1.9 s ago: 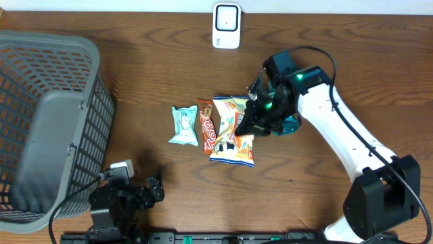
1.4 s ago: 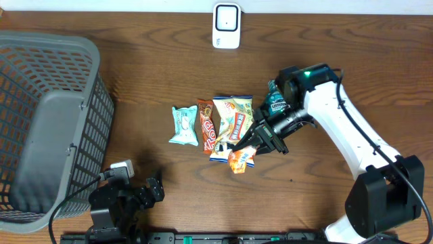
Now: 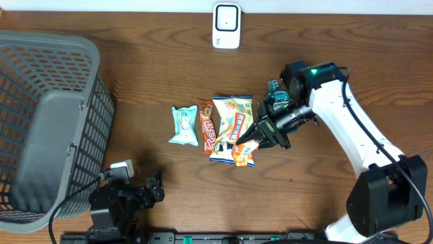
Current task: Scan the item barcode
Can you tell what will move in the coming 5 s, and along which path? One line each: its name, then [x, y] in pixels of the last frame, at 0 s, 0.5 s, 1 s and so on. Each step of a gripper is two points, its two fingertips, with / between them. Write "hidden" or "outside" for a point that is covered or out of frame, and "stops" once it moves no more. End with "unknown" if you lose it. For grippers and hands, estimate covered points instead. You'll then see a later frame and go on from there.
small orange box: [244, 152] [244, 151] [243, 147] [235, 128] [234, 86] [238, 28] hidden hidden hidden hidden hidden
robot's right gripper: [239, 145]/[240, 146] [239, 144]/[240, 145] [239, 144]/[240, 144] [238, 139]/[239, 140] [236, 77]/[237, 77] [239, 12]/[240, 12] [228, 3]/[229, 3] [223, 5]/[224, 5] [221, 10]/[222, 10] [221, 14]/[222, 14] [226, 17]/[227, 16]

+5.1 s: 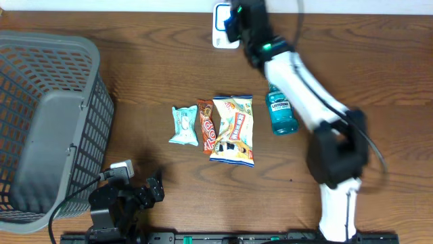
small orange box: hidden hidden [401, 83] [398, 83] [386, 82] [359, 79] [353, 79] [353, 79] [353, 79] [361, 85] [383, 103]
robot's right gripper: [235, 9]/[237, 9] [363, 15]/[364, 15] [405, 67]/[406, 67] [408, 73]/outside [402, 59]/outside [406, 14]/outside outside/[401, 12] [337, 22]/[368, 29] [334, 60]/[340, 61] [345, 71]/[345, 71] [395, 92]/[395, 92]

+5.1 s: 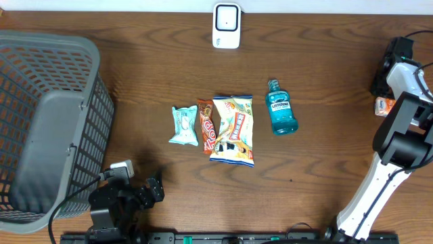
small orange box: [388, 107] [388, 107] [388, 107] [388, 107] [398, 113] [412, 117] stops
robot's right gripper: [396, 93]/[396, 93] [388, 40]/[388, 40] [357, 67]/[358, 67] [370, 78]/[370, 78] [382, 107]/[382, 107] [395, 101]/[397, 102] [348, 62]/[355, 66] [282, 72]/[292, 74] [215, 105]/[242, 100] [222, 122]/[244, 121] [236, 125]/[236, 125]

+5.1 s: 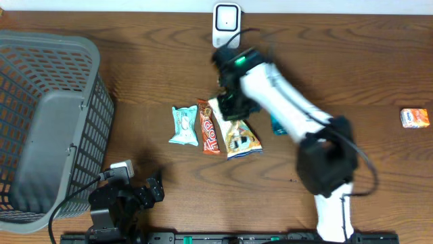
yellow and white snack bag: [235, 126] [229, 123] [223, 126] [232, 144] [248, 165] [248, 165] [248, 165] [248, 164] [236, 162] [220, 161] [221, 162]
robot's right gripper: [233, 121]/[233, 121] [231, 121]/[231, 121] [224, 125]/[224, 125] [225, 125]/[225, 125] [226, 129]/[226, 124] [227, 130]/[256, 125] [229, 142]/[263, 148] [241, 164]/[266, 171] [236, 159]/[236, 159] [230, 148]/[230, 148] [215, 157]/[216, 157]

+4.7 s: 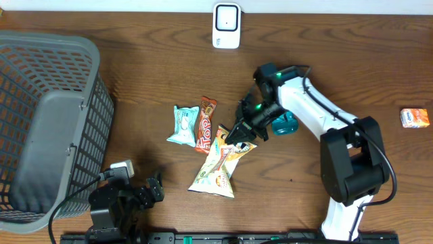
yellow and white snack bag: [221, 162] [221, 162] [247, 167] [267, 171] [267, 171] [262, 167] [234, 146] [212, 134] [212, 128] [220, 124] [227, 122]
robot's right gripper: [226, 142]/[226, 142] [204, 164]/[212, 162] [238, 195]/[238, 195] [243, 149]/[262, 141] [250, 169]/[271, 161] [250, 164]/[251, 164] [216, 139]/[216, 139] [203, 139]/[203, 138] [193, 122]/[193, 121] [211, 117]/[212, 118] [226, 107]/[226, 108]

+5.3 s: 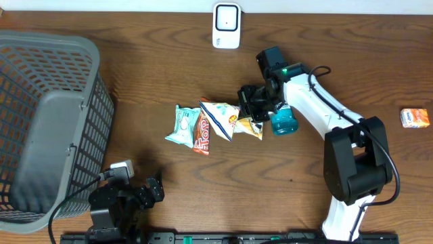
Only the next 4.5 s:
yellow and white snack bag: [231, 120] [229, 125] [235, 124] [240, 129] [245, 137] [250, 141] [254, 142] [256, 145] [244, 83] [233, 34]
robot's right gripper: [232, 115]/[232, 116] [224, 129]/[224, 130] [232, 126]/[232, 126] [236, 132]/[236, 133] [243, 140]/[243, 141] [250, 142]/[250, 143] [254, 144]/[254, 145] [257, 147]/[257, 148] [234, 63]/[234, 64] [235, 11]/[235, 12]

